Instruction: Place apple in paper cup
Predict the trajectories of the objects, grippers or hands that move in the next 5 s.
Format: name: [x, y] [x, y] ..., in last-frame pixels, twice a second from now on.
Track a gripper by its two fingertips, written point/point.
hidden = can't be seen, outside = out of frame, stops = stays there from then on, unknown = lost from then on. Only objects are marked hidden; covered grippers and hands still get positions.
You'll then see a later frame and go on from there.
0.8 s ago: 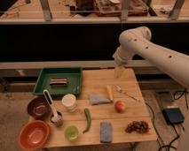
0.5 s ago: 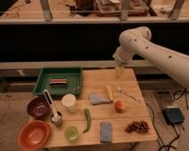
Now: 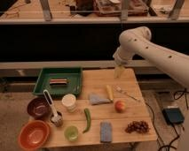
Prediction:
robot's right gripper: [115, 77]/[113, 58] [115, 77]/[113, 58] [115, 77]/[113, 58] [116, 80]/[114, 62] [117, 100]/[116, 81] [120, 107]/[120, 87] [121, 105]/[120, 87] [121, 105]/[120, 87] [123, 107]/[120, 91] [122, 111]/[119, 94] [119, 114]/[117, 99]

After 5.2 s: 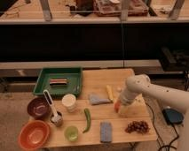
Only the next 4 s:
red apple: [120, 106] [118, 105] [104, 96] [82, 92] [63, 91] [63, 93] [65, 94] [67, 96] [68, 98]
robot's right gripper: [118, 112]/[117, 101] [115, 105]/[115, 104] [101, 96]/[101, 94] [81, 92]/[81, 91] [62, 91]/[61, 90] [61, 94]/[61, 93] [65, 98]/[62, 92] [70, 104]/[61, 89] [71, 104]/[61, 88]

